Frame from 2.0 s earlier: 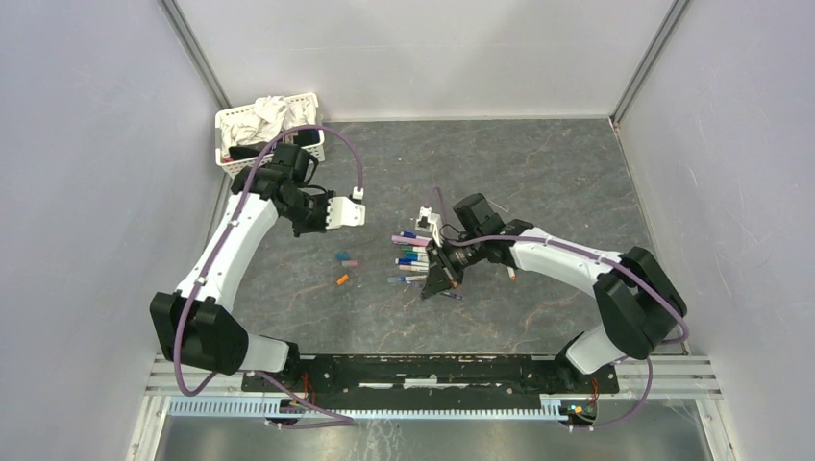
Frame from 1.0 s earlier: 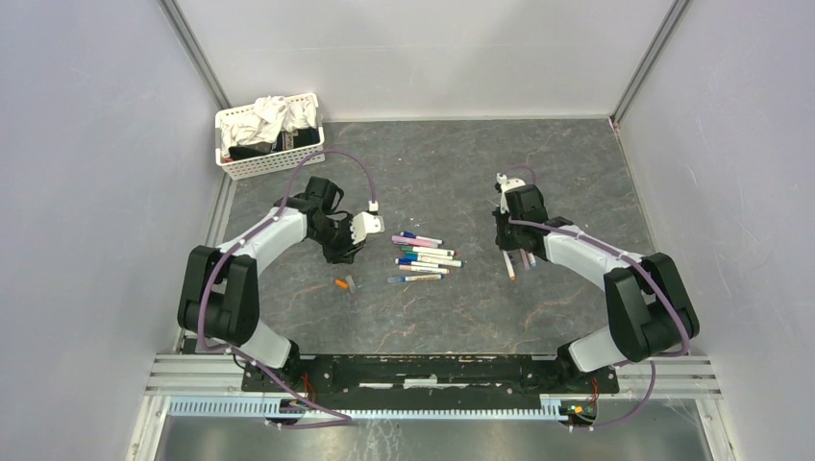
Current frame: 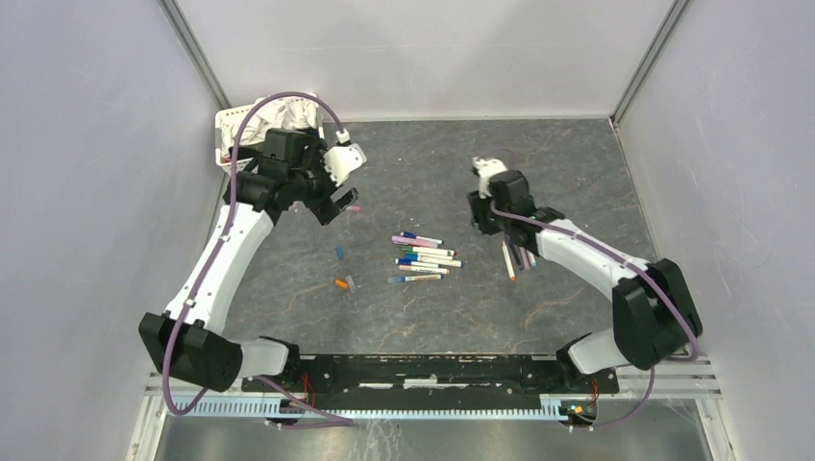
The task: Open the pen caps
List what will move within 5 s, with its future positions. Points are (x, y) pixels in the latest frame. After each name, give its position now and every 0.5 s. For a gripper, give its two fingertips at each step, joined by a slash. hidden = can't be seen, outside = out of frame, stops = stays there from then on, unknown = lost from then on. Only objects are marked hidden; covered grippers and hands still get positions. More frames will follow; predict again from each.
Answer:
lilac highlighter: (415, 241) (415, 241) (416, 239) (419, 237) (404, 241) (384, 267) (384, 273) (390, 274) (389, 268) (390, 263) (414, 278)
lilac highlighter cap: (399, 238) (399, 238) (402, 233) (405, 228) (389, 232) (366, 260) (367, 267) (373, 268) (372, 262) (373, 256) (354, 252)
robot's left gripper: (324, 176)/(345, 207) (324, 200)/(344, 227) (324, 206)/(343, 232) (329, 211)/(347, 237) (348, 227)/(355, 258) (365, 249)/(362, 280) (369, 268)/(368, 277) (373, 270)/(372, 275) (374, 257)/(370, 283) (379, 264)/(378, 271) (361, 259)/(360, 265)
robot's right gripper: (472, 222)/(486, 217) (412, 238)/(421, 227) (413, 240)/(418, 233) (418, 234)/(420, 231) (403, 238)/(405, 236) (380, 271)/(380, 268) (378, 271)/(379, 269) (388, 285)/(389, 275) (385, 275)/(385, 272) (385, 270)/(386, 266) (410, 281)/(411, 277)

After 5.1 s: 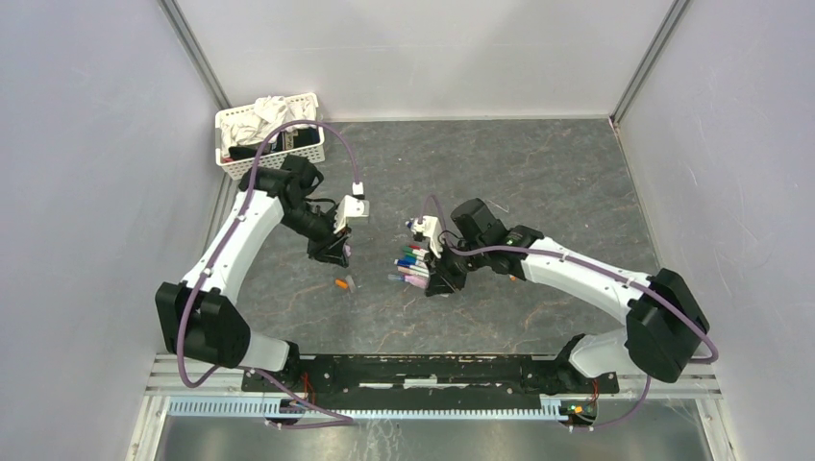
lilac highlighter: (423, 284) (509, 223) (545, 236) (549, 241) (550, 246) (550, 246) hidden hidden hidden hidden hidden
lilac highlighter cap: (346, 251) (361, 258) hidden hidden (359, 266) stops
white marker with blue ends: (423, 234) (423, 234) (423, 234) (423, 234) (423, 234) (423, 234) (423, 234) (425, 235) (423, 237) (402, 248) (390, 278)
dark blue marker cap: (413, 227) (413, 227) (413, 227) (413, 227) (413, 227) (413, 227) (413, 227) (415, 227) (412, 229) (390, 241) (376, 271)
robot's left gripper: (349, 258)/(349, 264) (365, 264)/(366, 270) (367, 264)/(368, 269) (365, 261)/(367, 268) (365, 233)/(369, 251) (346, 169)/(361, 206) (325, 180)/(346, 214) (342, 208)/(357, 241) (352, 220)/(363, 251) (368, 238)/(369, 272) (371, 253)/(369, 279)
robot's right gripper: (426, 291)/(427, 287) (502, 229)/(505, 228) (545, 236)/(550, 237) (542, 241)/(555, 242) (545, 234)/(559, 235) (453, 218)/(466, 211) (421, 234)/(428, 227) (424, 234)/(427, 231) (430, 233)/(430, 233) (403, 252)/(403, 252) (389, 275)/(389, 275)

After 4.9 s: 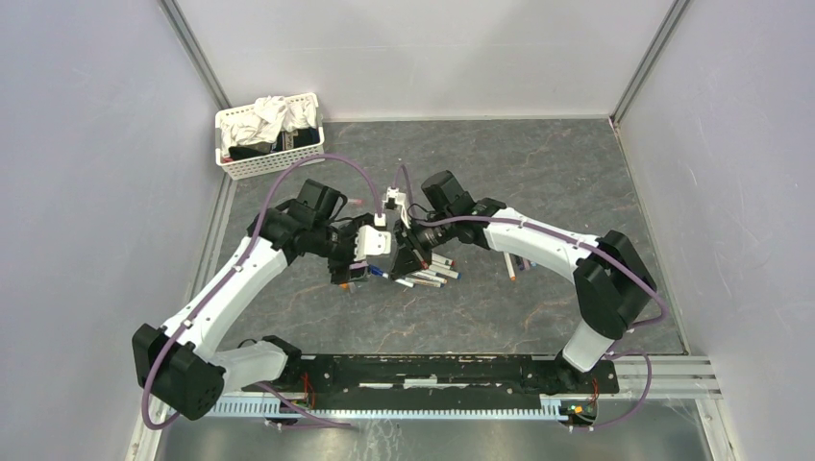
white marker with blue ends: (391, 278) (388, 279) (385, 283) (385, 283) (401, 293) (443, 295) (491, 263) (539, 232) (539, 238) (539, 243) hidden
dark blue marker cap: (376, 271) hidden hidden hidden hidden hidden hidden hidden hidden (352, 255) (352, 255)
robot's left gripper: (370, 247)/(368, 278) (369, 274)/(368, 285) (371, 283)/(370, 285) (371, 282)/(370, 286) (369, 276)/(368, 279) (343, 243)/(343, 246) (349, 249)/(350, 253) (349, 249)/(350, 257) (352, 212)/(360, 243) (335, 181)/(355, 211) (331, 182)/(355, 208)
robot's right gripper: (390, 275)/(390, 275) (386, 278)/(386, 278) (382, 281)/(382, 281) (382, 285)/(383, 280) (385, 280)/(385, 280) (432, 294)/(432, 294) (517, 228)/(517, 228) (539, 230)/(539, 230) (536, 237)/(542, 236) (511, 224)/(530, 221) (441, 246)/(451, 237)

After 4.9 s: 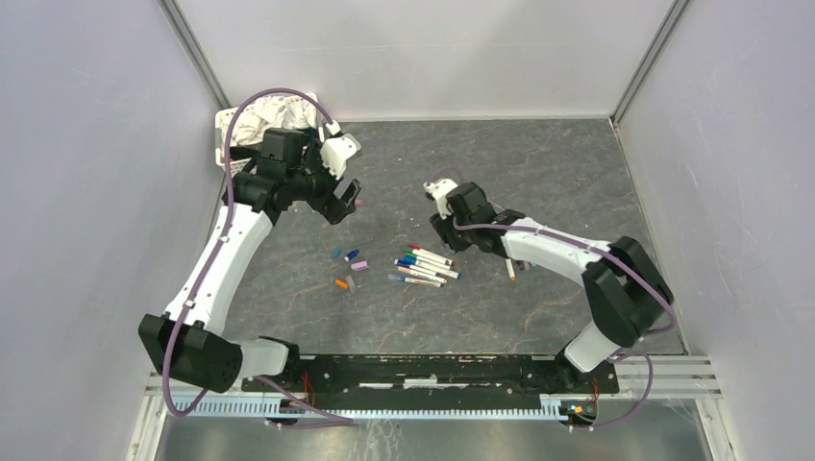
white marker with red ends: (432, 256) (431, 250) (429, 246) (430, 245) (432, 244) (432, 241) (423, 230) (409, 246) (401, 266) stops
red marker cap: (416, 247) (415, 239) (414, 234) (415, 234) (416, 234) (418, 232) (410, 220) (393, 237) (383, 258) (378, 264) (377, 265)
robot's left gripper: (330, 181)/(355, 207) (335, 189)/(359, 215) (335, 196)/(358, 221) (332, 199)/(355, 225) (332, 201)/(355, 227) (334, 208)/(356, 234) (342, 216)/(359, 244) (356, 226)/(366, 256) (373, 248)/(374, 279) (380, 262)/(380, 270) (378, 270)/(378, 271)
robot's right gripper: (444, 243)/(456, 234) (432, 253)/(437, 247) (434, 245)/(438, 240) (433, 241)/(439, 236) (436, 248)/(442, 243) (438, 248)/(442, 245) (438, 240)/(439, 239) (419, 250)/(420, 249) (410, 270)/(411, 269) (405, 273)/(405, 272) (394, 277)/(397, 271)

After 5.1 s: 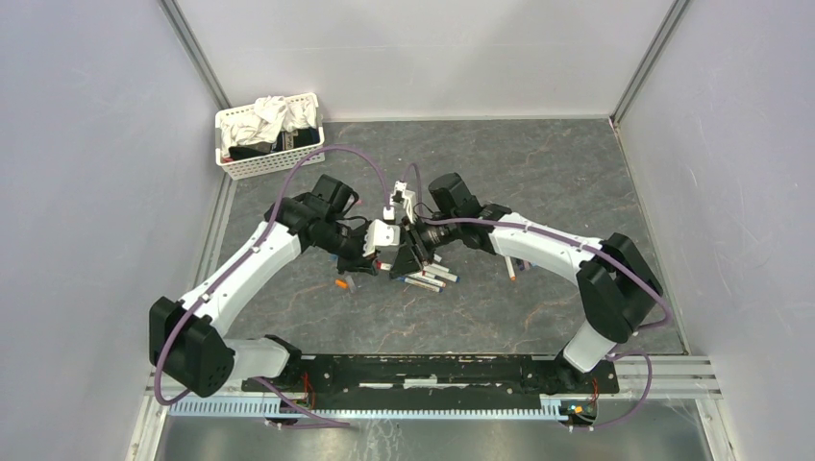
white marker with red ends: (396, 270) (417, 268) (459, 263) (512, 251) (519, 252) stops
red marker cap: (377, 265) (369, 259) (360, 246) hidden hidden (362, 256) stops
robot's left gripper: (378, 270)/(378, 271) (377, 271)/(377, 272) (358, 249)/(358, 250) (364, 250)/(364, 251) (364, 248)/(366, 259) (362, 217)/(368, 238) (342, 191)/(361, 220) (329, 190)/(354, 214) (334, 195)/(358, 219) (337, 204)/(359, 229) (338, 209)/(359, 234)
robot's right gripper: (389, 276)/(392, 271) (393, 276)/(393, 276) (447, 266)/(447, 266) (509, 238)/(510, 238) (514, 244)/(519, 244) (514, 241)/(523, 240) (446, 237)/(463, 227) (418, 250)/(435, 235) (423, 253)/(437, 240) (433, 244)/(445, 235) (436, 245)/(441, 241)

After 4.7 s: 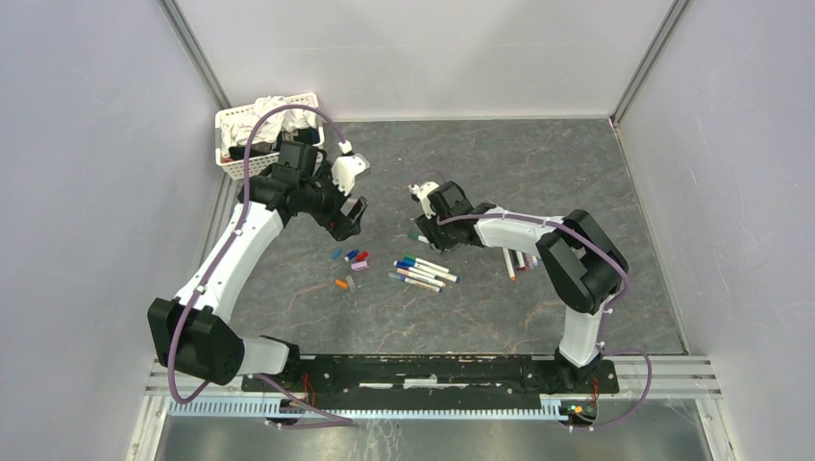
white marker with green ends: (427, 242) (425, 239) (420, 236) (408, 256) (398, 274) (397, 272) (397, 271) (423, 265) (469, 255) (491, 256) (499, 261)
green marker cap: (413, 234) (410, 228) (405, 224) (391, 246) (379, 265) (379, 266) (379, 266) hidden hidden hidden hidden
robot's left gripper: (337, 205)/(359, 230) (339, 211)/(359, 236) (354, 228)/(365, 257) (372, 247)/(370, 276) (381, 256)/(377, 278) (380, 268)/(379, 273) (384, 266)/(383, 270) (375, 253)/(374, 257) (356, 245)/(356, 248) (356, 249)/(357, 253) (357, 253)/(359, 260)
robot's right gripper: (433, 245)/(446, 236) (438, 244)/(438, 243) (427, 239)/(427, 239) (408, 265)/(408, 265) (405, 275)/(405, 275) (405, 275)/(405, 275) (394, 276)/(397, 270) (398, 269)/(398, 269) (460, 256)/(460, 256) (493, 251)/(496, 250) (493, 256)/(501, 253)

